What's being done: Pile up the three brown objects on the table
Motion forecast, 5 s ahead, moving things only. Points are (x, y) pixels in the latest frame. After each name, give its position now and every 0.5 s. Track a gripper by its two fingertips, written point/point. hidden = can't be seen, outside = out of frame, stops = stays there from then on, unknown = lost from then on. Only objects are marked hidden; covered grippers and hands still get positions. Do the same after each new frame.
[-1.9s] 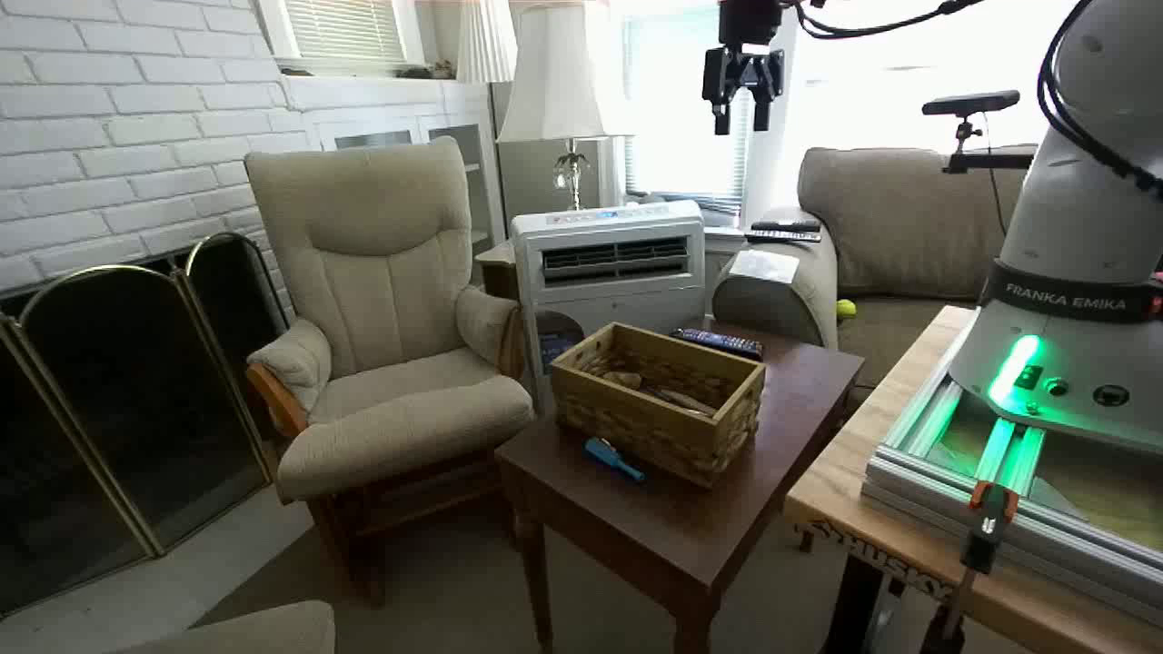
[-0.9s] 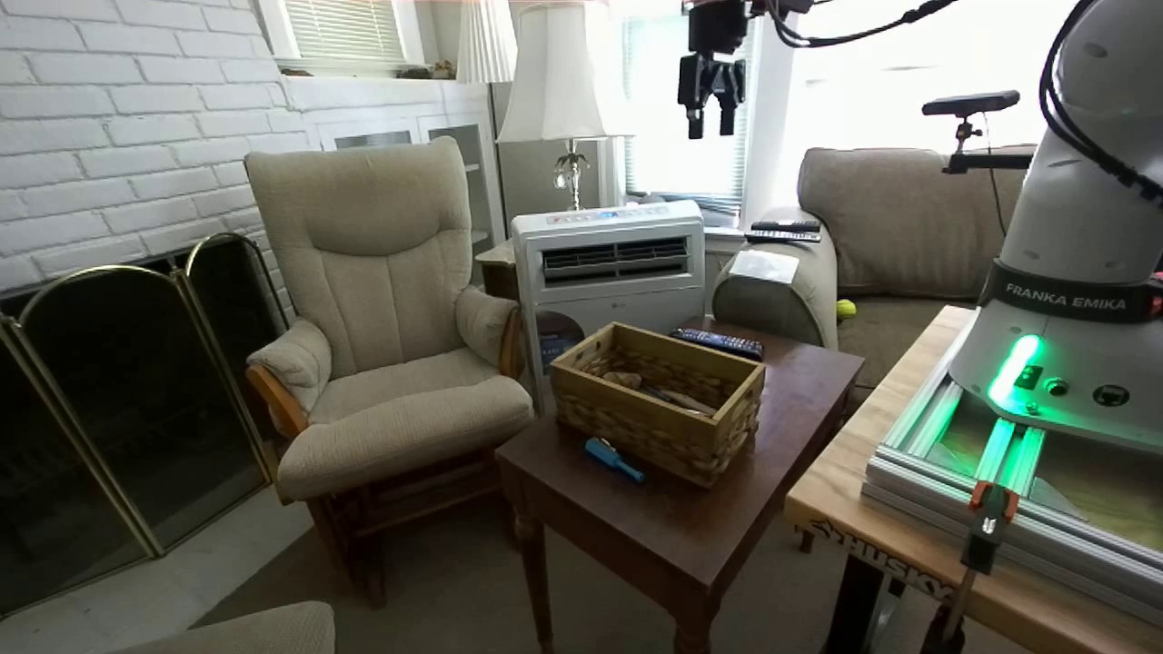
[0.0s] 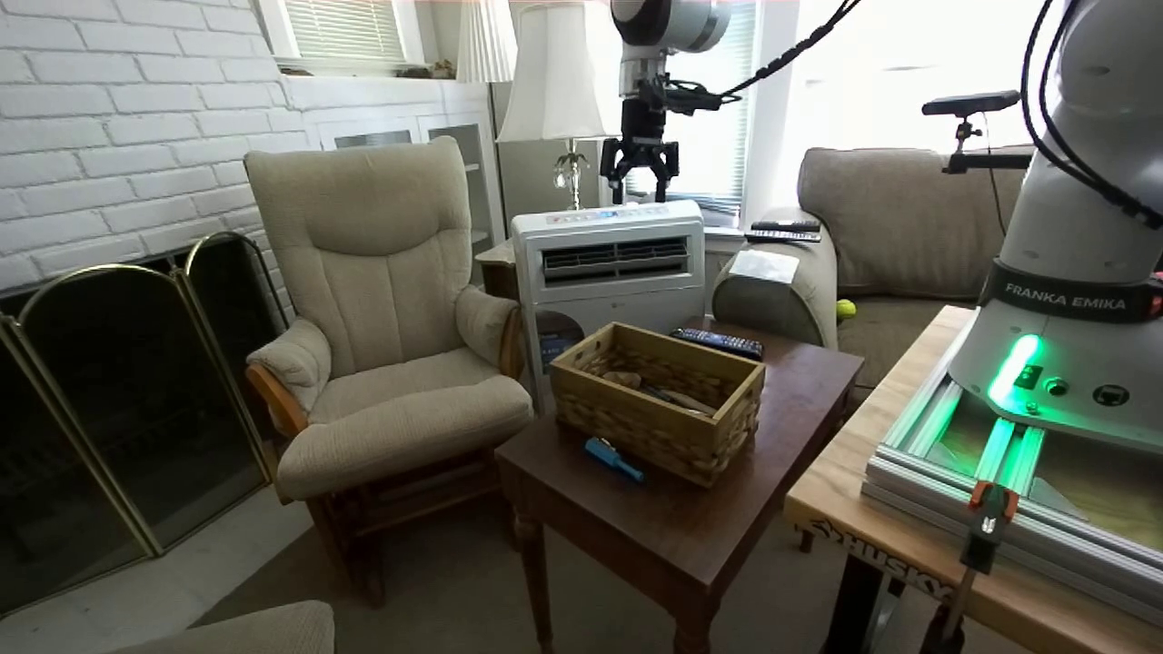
gripper: (659, 203)/(620, 205) (658, 225)/(616, 224) (670, 238)/(625, 239) (656, 258)/(613, 255) (655, 290)/(616, 287) (662, 314)/(624, 314) (669, 326)/(631, 330) (669, 337)/(632, 340) (673, 341)/(637, 347) stops

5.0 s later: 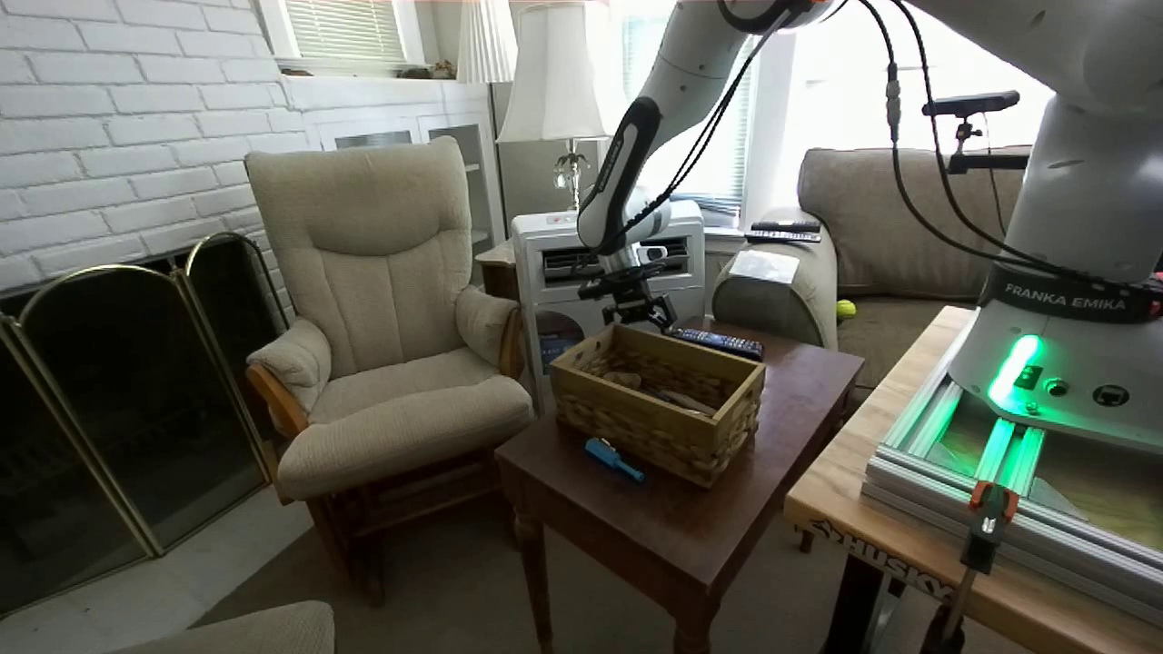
gripper: (668, 344)/(631, 350) (660, 351)/(621, 356) (658, 357)/(619, 363) (644, 363)/(622, 366) (640, 360)/(628, 361) (656, 335)/(644, 337) (673, 339)/(662, 342) (680, 344)/(669, 348) stops

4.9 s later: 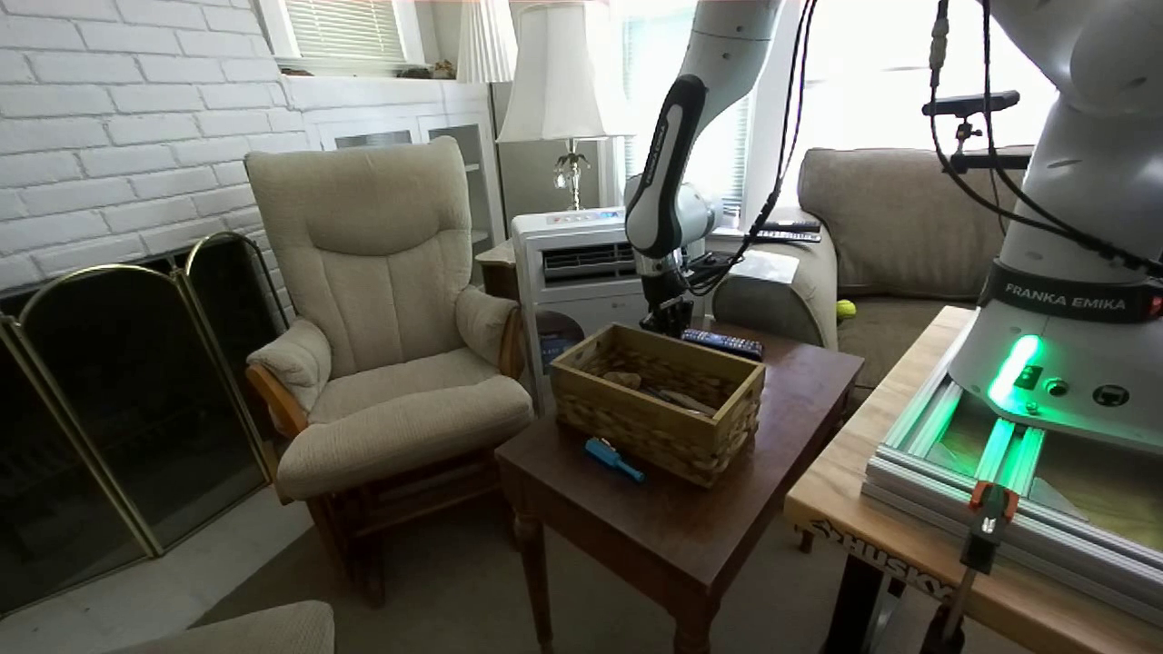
gripper: (679, 352)/(671, 357) (678, 350)/(670, 355) (678, 349)/(670, 354) (677, 351)/(669, 355) (676, 353)/(667, 359) (682, 344)/(659, 359) (682, 334)/(655, 351) (685, 322)/(657, 338) (701, 318)/(671, 335) (710, 319)/(681, 337) (714, 317)/(687, 337)

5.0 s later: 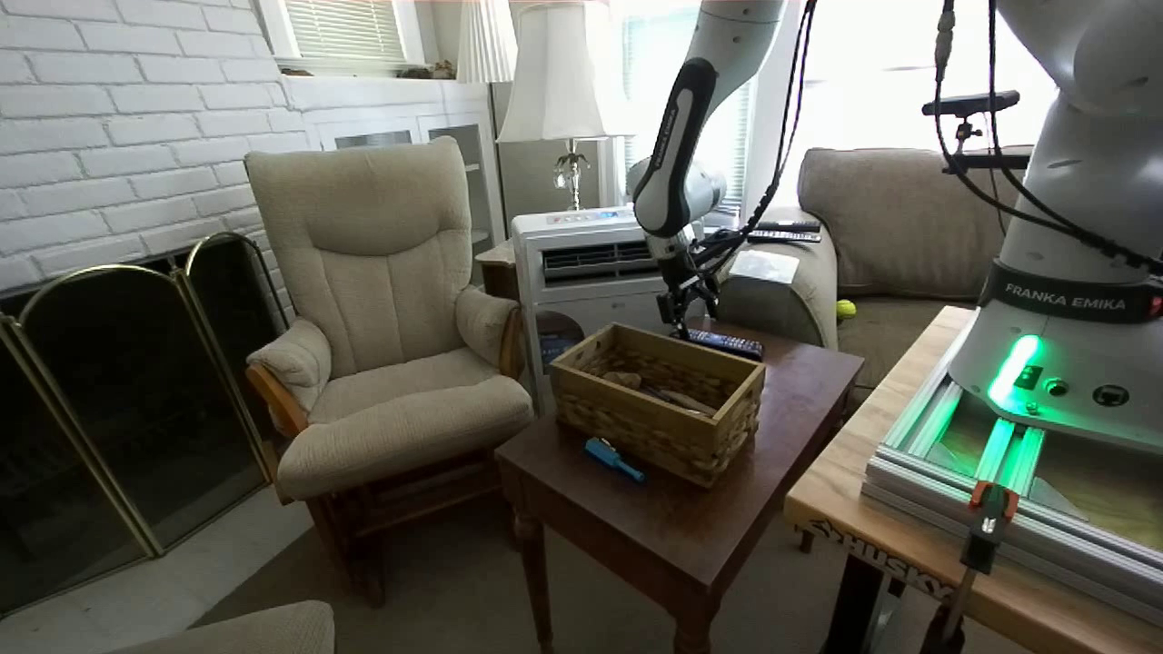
gripper: (714, 317)/(687, 337) (719, 320)/(693, 341) (717, 326)/(692, 347) (714, 331)/(690, 352) (712, 337)/(687, 358) (710, 343)/(685, 364) (708, 347)/(684, 367) (708, 350)/(684, 371) (706, 358)/(688, 374) stops

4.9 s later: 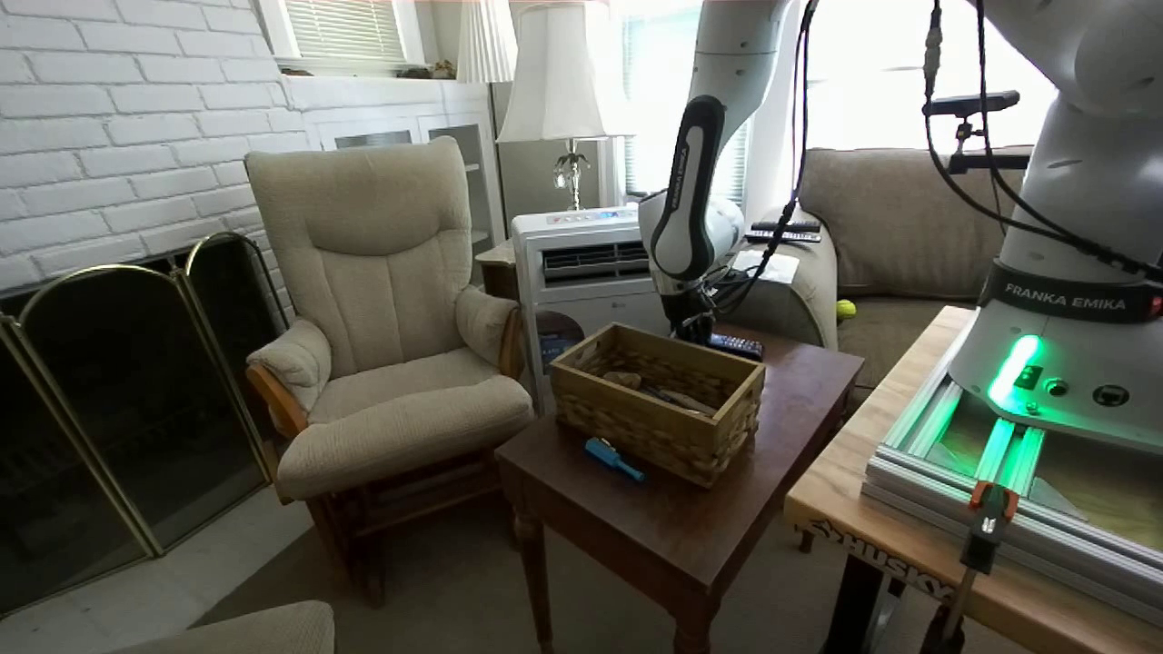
gripper: (702, 366)/(696, 371) (710, 365)/(704, 370) (713, 356)/(707, 362) (712, 345)/(706, 350) (709, 336)/(703, 342) (708, 333)/(701, 339) (704, 338)/(696, 342) (695, 335)/(685, 338) (692, 333)/(681, 335) (688, 334)/(677, 336) (684, 340)/(673, 342)

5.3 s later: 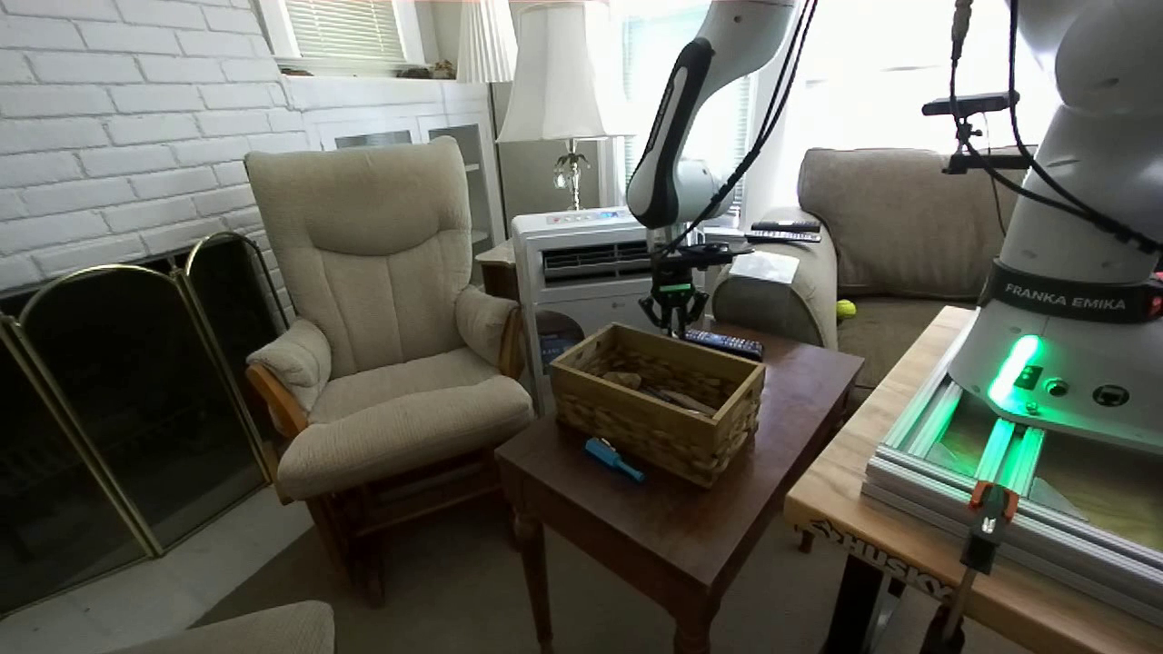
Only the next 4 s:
gripper: (682, 344)/(672, 345) (679, 346)/(668, 347) (679, 347)/(668, 348) (680, 348)/(668, 350) (689, 343)/(656, 348) (697, 334)/(655, 340) (704, 310)/(662, 317) (714, 283)/(677, 294) (721, 271)/(689, 282)

